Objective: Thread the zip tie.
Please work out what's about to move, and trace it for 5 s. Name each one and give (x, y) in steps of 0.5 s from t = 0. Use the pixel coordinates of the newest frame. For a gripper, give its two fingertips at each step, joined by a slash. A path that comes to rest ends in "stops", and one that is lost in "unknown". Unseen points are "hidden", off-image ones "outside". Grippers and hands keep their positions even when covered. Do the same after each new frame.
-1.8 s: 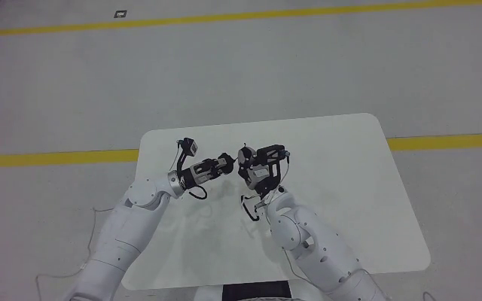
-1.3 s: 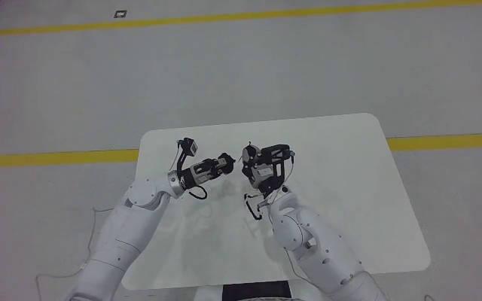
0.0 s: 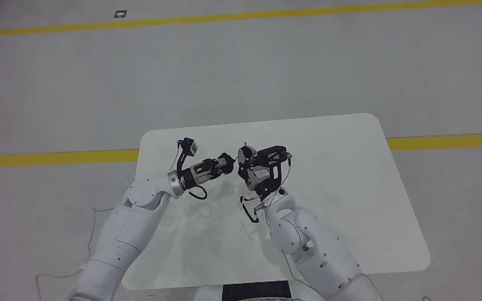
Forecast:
black zip tie: (240, 152) (241, 152) (242, 151) (245, 150) (251, 149) (253, 149) (252, 153) (247, 158) (241, 163) stops
black zip tie: (230, 162) (230, 162) (230, 162) (229, 163) (226, 166) (223, 170) (221, 176) stops
left gripper: (232, 160)/(232, 163) (232, 160)/(232, 163) (232, 160)/(232, 163) (231, 161)/(231, 164) (228, 163)/(229, 167) (226, 168)/(226, 171) (223, 173)/(223, 177) stops
right gripper: (240, 149)/(244, 147) (241, 148)/(245, 147) (242, 148)/(246, 146) (245, 147)/(249, 145) (251, 146)/(254, 144) (253, 147)/(257, 145) (252, 151)/(256, 148) (247, 156)/(250, 154) (241, 161)/(245, 159) stops

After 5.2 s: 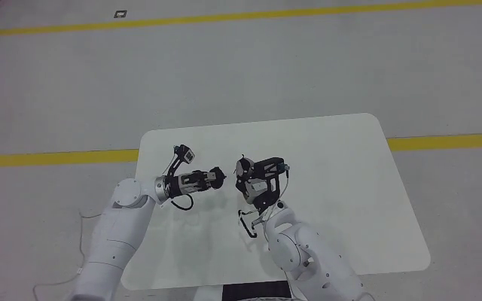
black zip tie: (239, 164) (239, 164) (235, 167) (232, 169) stops
right gripper: (239, 162)/(242, 160) (239, 162)/(242, 160) (235, 164)/(239, 163) (232, 167)/(236, 165) stops

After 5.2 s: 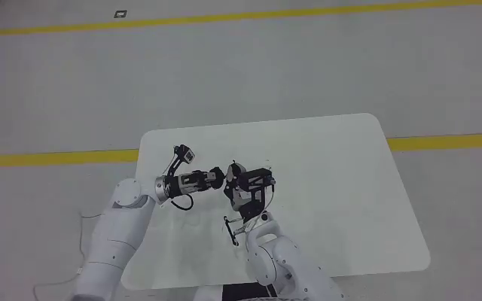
black zip tie: (230, 170) (229, 171) (229, 170) (230, 170) (231, 171) (234, 169) (241, 165) (244, 165) (241, 164) stops
black zip tie: (221, 177) (221, 177) (221, 177) (221, 177) (221, 177) (221, 176) (223, 175) (228, 169) stops
left gripper: (223, 175)/(223, 178) (223, 175)/(223, 178) (223, 175)/(223, 178) (223, 175)/(223, 178) (223, 175)/(223, 178) (224, 174)/(224, 178) (226, 173)/(226, 176) (231, 167)/(231, 171) stops
right gripper: (230, 166)/(233, 164) (229, 167)/(233, 165) (230, 167)/(233, 164) (230, 167)/(234, 164) (231, 167)/(235, 164) (234, 165)/(238, 163) (241, 162)/(244, 159) (245, 160)/(249, 158) (243, 159)/(247, 157) stops

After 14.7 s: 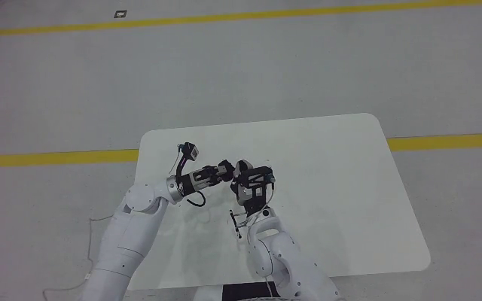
black zip tie: (234, 170) (235, 170) (235, 170) (235, 170) (235, 170) (234, 170) (233, 169) (228, 166) (217, 166) (222, 162) (225, 158)
black zip tie: (230, 169) (230, 169) (230, 169) (230, 169) (230, 169) (230, 169) (229, 169) (225, 166) (210, 163) (214, 158) (217, 155)
left gripper: (233, 167)/(233, 171) (233, 167)/(233, 171) (233, 167)/(233, 171) (233, 167)/(233, 171) (233, 167)/(233, 171) (233, 167)/(233, 171) (232, 166)/(232, 170) (226, 163)/(227, 167) (209, 160)/(212, 162) (214, 156)/(217, 158) (217, 153)/(221, 155)
right gripper: (237, 163)/(241, 160) (238, 162)/(242, 160) (239, 163)/(242, 160) (238, 163)/(241, 161) (238, 163)/(241, 162) (236, 164)/(245, 161) (237, 163)/(269, 158) (238, 167)/(274, 164) (235, 172)/(248, 183) (236, 169)/(236, 189) (238, 166)/(227, 192)

